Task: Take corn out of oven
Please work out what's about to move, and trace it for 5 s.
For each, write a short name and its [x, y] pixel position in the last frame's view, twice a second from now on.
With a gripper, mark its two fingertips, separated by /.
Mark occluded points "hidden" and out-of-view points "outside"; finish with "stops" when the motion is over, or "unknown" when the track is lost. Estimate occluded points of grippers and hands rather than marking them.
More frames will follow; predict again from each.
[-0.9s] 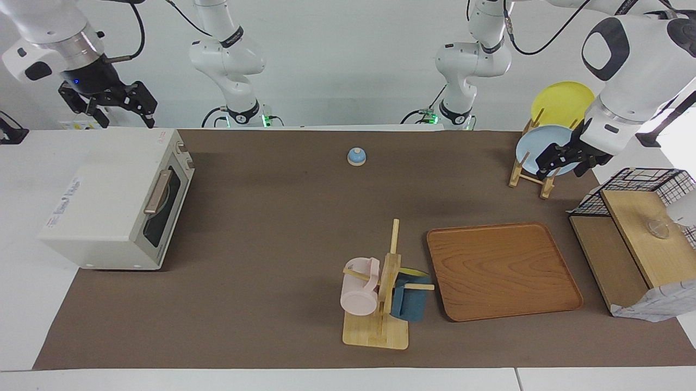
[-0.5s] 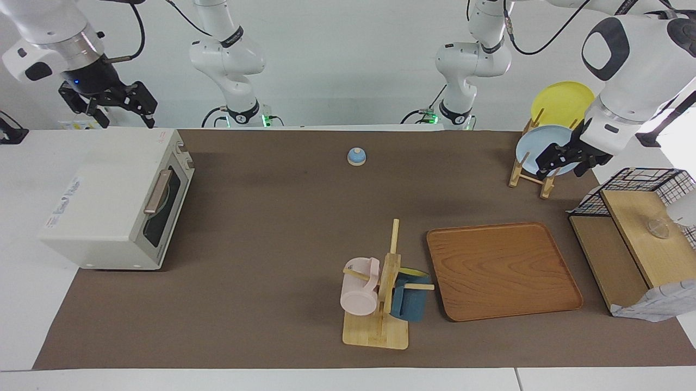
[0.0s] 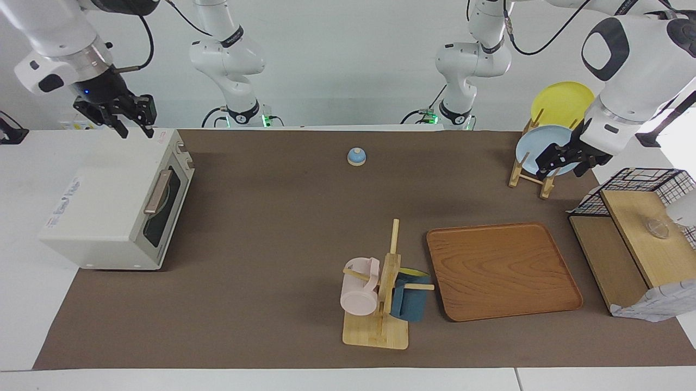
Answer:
toaster oven door: [164, 204] [164, 204] [166, 205] [179, 210] [200, 223] stops
pale green plate: hidden hidden hidden [160, 202] [160, 202] [160, 202] [160, 202] [162, 202] [169, 207] [244, 211] [342, 213]
yellow corn cob: hidden hidden hidden [158, 199] [166, 200] [166, 200] [166, 200] [166, 201] [173, 206] [244, 211] [339, 214]
robot's right gripper: [125, 135]/[151, 135] [153, 182]/[154, 182] [158, 191]/[159, 191] [194, 206]/[195, 205] [229, 240]/[229, 240] [233, 244]/[241, 243] [200, 206]/[217, 206] [184, 207]/[200, 209] [195, 209]/[198, 210] [259, 207]/[261, 207] [373, 216]/[374, 216]

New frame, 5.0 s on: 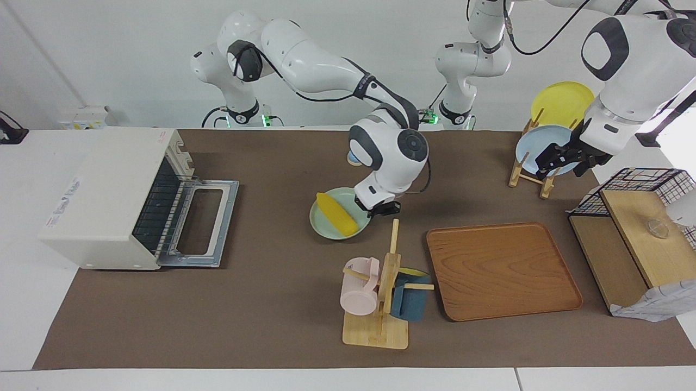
toaster oven door: [200, 223] [200, 223] [200, 223] [200, 223] [200, 223] [200, 223] [187, 214] [170, 206] [164, 204] stops
pale green plate: [340, 213] [368, 213] stops
yellow corn cob: [337, 214] [369, 212] [369, 212] [369, 212] [369, 212] [371, 213] [376, 210] [438, 217] [481, 242] [493, 262] [495, 267]
robot's left gripper: [542, 177]/[577, 173] [541, 176]/[575, 172] [523, 178]/[554, 171] [420, 191]/[442, 176] [368, 208]/[389, 194] [361, 219]/[380, 207] [366, 214]/[380, 206] [420, 218]/[435, 211] [474, 248]/[491, 244] [487, 266]/[505, 263] [479, 268]/[507, 264]
robot's right gripper: [369, 216]/[370, 216] [393, 215]/[402, 217] [316, 212]/[348, 220] [254, 219]/[263, 220] [240, 220]/[240, 220] [232, 221]/[232, 221] [214, 205]/[214, 205] [162, 186]/[163, 186] [158, 163]/[175, 162] [118, 122]/[162, 121] [119, 127]/[162, 127]

